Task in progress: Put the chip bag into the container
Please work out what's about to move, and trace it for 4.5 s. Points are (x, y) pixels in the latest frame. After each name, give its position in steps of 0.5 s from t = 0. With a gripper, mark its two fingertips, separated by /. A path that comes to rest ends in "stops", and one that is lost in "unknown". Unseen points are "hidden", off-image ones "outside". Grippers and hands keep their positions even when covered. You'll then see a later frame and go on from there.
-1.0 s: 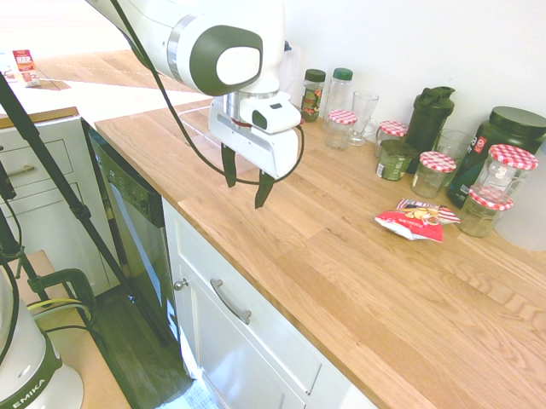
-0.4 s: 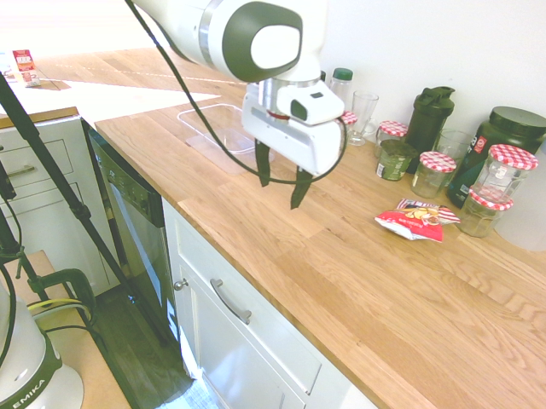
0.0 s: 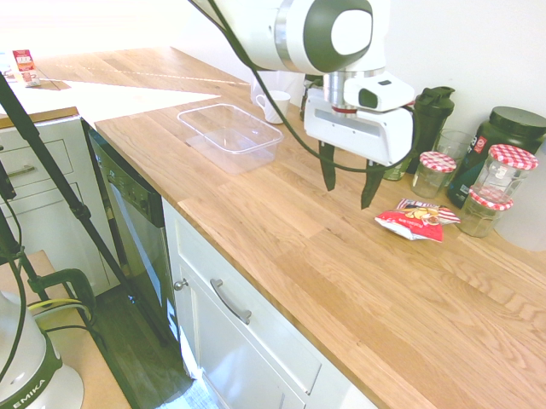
red and white chip bag: (416, 221) (416, 221) (416, 221) (417, 221) (419, 222) (387, 195) (334, 151) (280, 107) (246, 112) (241, 125)
gripper: (368, 205)/(336, 188) (404, 216)/(372, 203) (404, 226)/(372, 214) (405, 228)/(376, 217) (398, 226)/(384, 221) (392, 219)/(391, 218) (364, 133)/(364, 133) (282, 68)/(282, 68) (236, 85)/(236, 85) (236, 102)/(236, 102)

